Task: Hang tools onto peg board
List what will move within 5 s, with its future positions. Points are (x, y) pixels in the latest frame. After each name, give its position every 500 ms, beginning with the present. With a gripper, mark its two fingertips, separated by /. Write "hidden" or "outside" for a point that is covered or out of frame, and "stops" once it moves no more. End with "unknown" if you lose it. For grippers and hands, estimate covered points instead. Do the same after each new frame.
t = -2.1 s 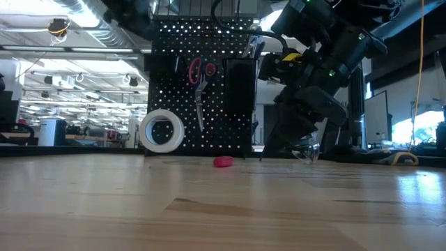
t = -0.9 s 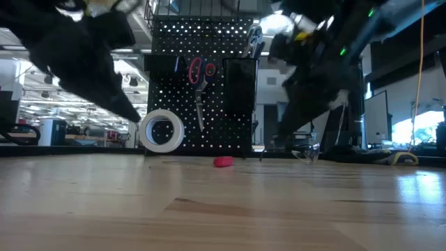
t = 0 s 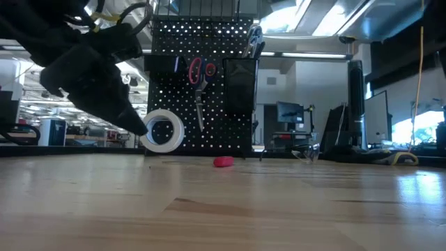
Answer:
black C-clamp with silver screw: hidden hidden hidden hidden (427, 93) (380, 46) (314, 17) (267, 4) (244, 19) (233, 40) (225, 38)
robot's left gripper: (144, 132)/(143, 133) (152, 132)/(151, 132) (152, 132)/(150, 132) (152, 132)/(150, 132) (152, 132)/(151, 132) (152, 132)/(151, 132) (152, 132)/(151, 132) (151, 132)/(150, 132) (159, 56)/(159, 45) (162, 14)/outside (173, 17)/(176, 2)
robot's right gripper: outside outside outside outside outside (387, 50)/(382, 52) (305, 12)/(302, 15) outside (238, 26)/(237, 25) (228, 52)/(228, 50) (222, 48)/(222, 46)

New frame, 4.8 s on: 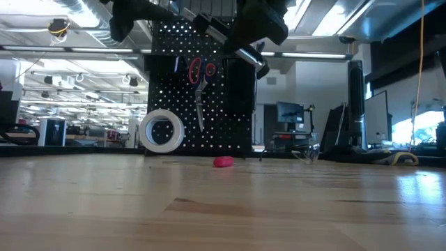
black C-clamp with silver screw: (228, 39) (222, 36) (217, 43) (213, 40) (204, 36) hidden hidden hidden hidden hidden hidden
robot's left gripper: (173, 17)/(175, 2) (182, 17)/(185, 1) (195, 37)/(199, 24) (205, 40)/(208, 31) (200, 24)/(202, 19) outside outside outside outside outside (124, 57)/(118, 40)
robot's right gripper: (224, 50)/(225, 47) (218, 47)/(218, 45) (213, 57)/(214, 55) (211, 57)/(211, 54) (220, 27)/(221, 24) outside outside outside outside outside outside

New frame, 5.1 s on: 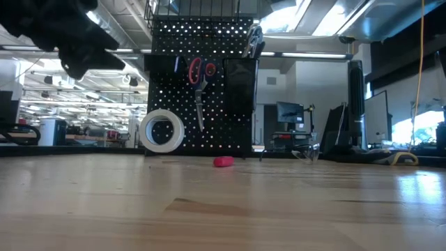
black C-clamp with silver screw: hidden hidden (208, 4) (207, 18) (206, 26) stops
robot's left gripper: (123, 64)/(118, 47) (124, 88)/(122, 72) (119, 99)/(116, 83) (121, 99)/(118, 84) (121, 99)/(118, 84) (121, 99)/(118, 85) (123, 99)/(120, 86) (132, 101)/(130, 90) (136, 102)/(136, 93) stops
robot's right gripper: outside outside outside outside outside/(228, 1) outside outside (316, 26)/(305, 36) (328, 133)/(320, 128) (314, 147)/(306, 141) (314, 164)/(308, 159)

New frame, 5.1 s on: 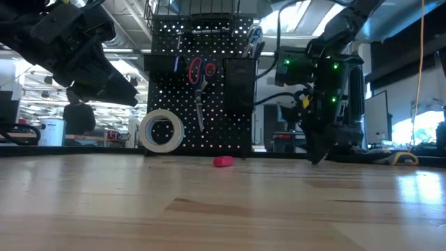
clear safety glasses: (301, 150) (307, 120) (246, 33) (228, 26) (224, 28) (224, 31) (226, 33) (224, 24) hidden hidden hidden
robot's left gripper: (136, 103)/(135, 95) (136, 103)/(136, 93) (159, 60)/(164, 47) (185, 30)/(190, 11) (197, 28)/(199, 4) (184, 35)/(189, 17) (216, 41)/(218, 20) (199, 16)/outside (136, 83)/(132, 71) (140, 82)/(138, 70) (140, 82)/(139, 71)
robot's right gripper: (313, 163)/(309, 160) (307, 132)/(306, 132) outside outside outside outside outside outside outside outside outside

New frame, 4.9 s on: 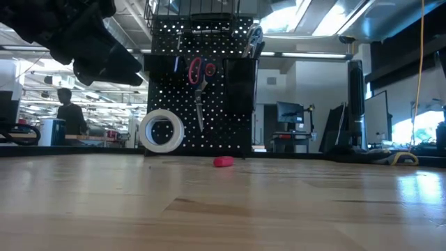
clear safety glasses: hidden (222, 2) (224, 3) (227, 4) (226, 5) (222, 9) (217, 13) (213, 18) stops
robot's left gripper: (140, 81)/(139, 70) (140, 82)/(138, 70) (140, 82)/(138, 70) (140, 82)/(139, 70) (141, 81)/(139, 70) (141, 81)/(140, 71) (141, 81)/(140, 71) (140, 82)/(139, 71) (141, 80)/(140, 69) (144, 82)/(143, 72) (158, 98)/(157, 92)

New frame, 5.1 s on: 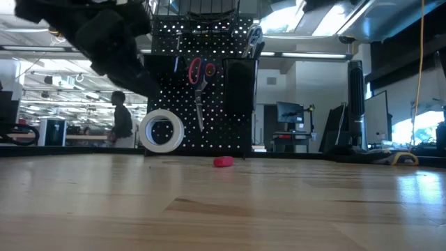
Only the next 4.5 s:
red-handled hex key: (203, 162) (203, 162) (203, 162) (204, 162) (204, 147) (202, 85) (195, 52) (193, 39) stops
robot's left gripper: (158, 98)/(157, 94) (184, 103)/(182, 102) (202, 157)/(200, 160) (203, 164)/(202, 165) (202, 162)/(202, 162) (201, 78)/(201, 78) (195, 40)/(195, 40) (198, 35)/(198, 35) stops
robot's right gripper: outside/(303, 8) (307, 44)/(307, 57) (307, 46)/(307, 58) (306, 46)/(307, 58) (312, 51)/(311, 63) (303, 44)/(303, 57) (237, 32)/(242, 50) (201, 6)/(213, 29) (201, 11)/(209, 26) (202, 13)/(212, 31)

